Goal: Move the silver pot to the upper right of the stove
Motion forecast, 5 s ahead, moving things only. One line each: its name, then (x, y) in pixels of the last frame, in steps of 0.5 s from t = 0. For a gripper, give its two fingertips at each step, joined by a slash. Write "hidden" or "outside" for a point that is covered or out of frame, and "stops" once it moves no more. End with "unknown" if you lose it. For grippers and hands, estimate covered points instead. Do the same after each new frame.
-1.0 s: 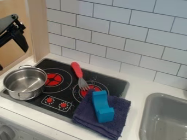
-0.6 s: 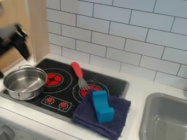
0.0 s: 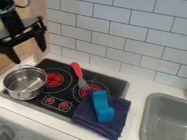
silver pot: (25, 83) (25, 83) (25, 83) (25, 83) (26, 83) (27, 83) (31, 82) (44, 78) (70, 72) (95, 66) (107, 67)
black robot gripper: (19, 63)/(44, 51) (33, 66)/(57, 59) (35, 74)/(59, 67) (37, 81)/(59, 75) (40, 83)/(56, 79) (44, 81)/(53, 79) (49, 77)/(53, 77) (59, 70)/(63, 70) (84, 65)/(88, 65) (109, 61)/(113, 61) (122, 64)/(126, 65)

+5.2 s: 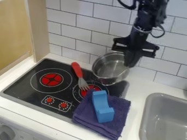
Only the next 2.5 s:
silver pot: (111, 68) (111, 71) (110, 76) (110, 78) stops
black robot gripper: (127, 66)/(130, 67) (126, 70)/(130, 72) (126, 76)/(130, 78) (126, 76)/(134, 78) (126, 70)/(142, 74) (126, 65)/(151, 69)

